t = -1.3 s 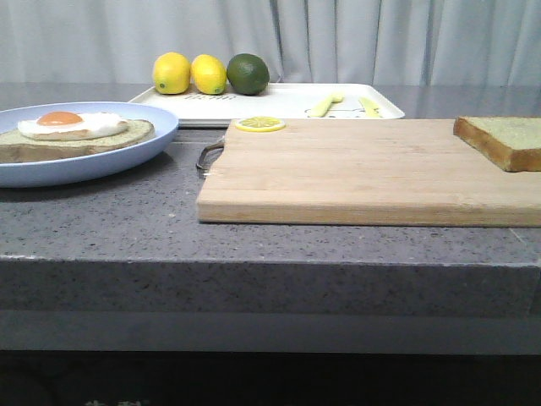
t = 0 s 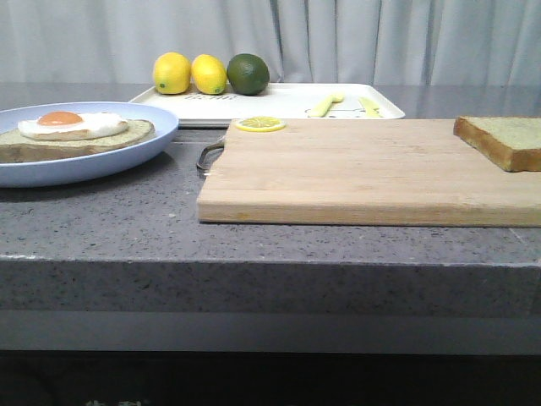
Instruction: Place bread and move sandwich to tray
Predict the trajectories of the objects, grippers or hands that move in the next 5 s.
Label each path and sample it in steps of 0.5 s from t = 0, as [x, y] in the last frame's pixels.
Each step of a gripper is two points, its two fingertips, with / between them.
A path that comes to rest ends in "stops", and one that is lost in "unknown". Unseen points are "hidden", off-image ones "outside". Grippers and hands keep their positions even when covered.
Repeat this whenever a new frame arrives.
plain bread slice: [509, 142] [509, 142] [509, 142] [509, 142] [509, 142] [509, 142] [509, 142] [505, 141] [505, 127] [399, 93] [208, 52]

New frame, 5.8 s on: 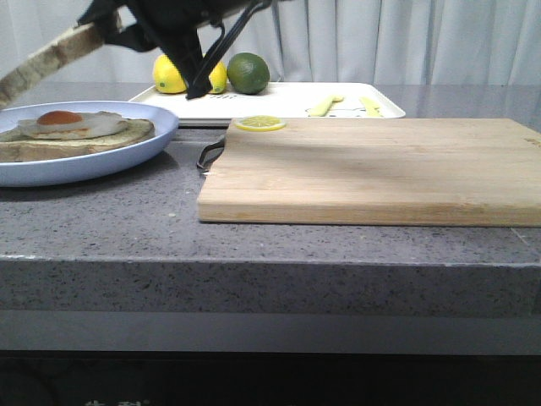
plain bread slice: [46, 64] [56, 91] [72, 105] [72, 102] [72, 102] [72, 102] [72, 102] [72, 102] [72, 102] [74, 101] [108, 80]
blue plate: [71, 145] [71, 145] [71, 145] [71, 145] [71, 145] [71, 145] [71, 145] [71, 145] [71, 145] [74, 144] [107, 121]
bread slice with fried egg: [72, 138] [72, 138] [72, 138] [72, 138] [72, 138] [72, 138] [72, 138] [72, 138] [72, 138] [75, 138] [110, 116]
right gripper: [79, 22]/[96, 41] [86, 59]/[104, 78] [111, 21]/[147, 60] outside outside outside outside outside outside outside outside

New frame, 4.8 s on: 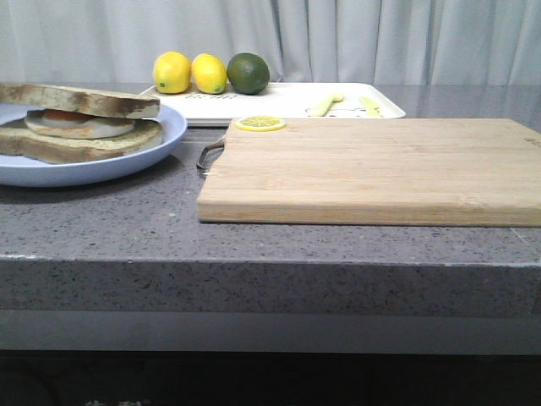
plain bread slice: [78, 100] [151, 52] [202, 48] [203, 71] stops
blue plate: [78, 143] [149, 89] [199, 79] [199, 99] stops
bread slice with fried egg: [79, 137] [155, 85] [205, 75] [205, 90] stops
left gripper: outside outside [136, 66]/[125, 75] [145, 69]/[118, 90] outside outside outside outside outside outside outside

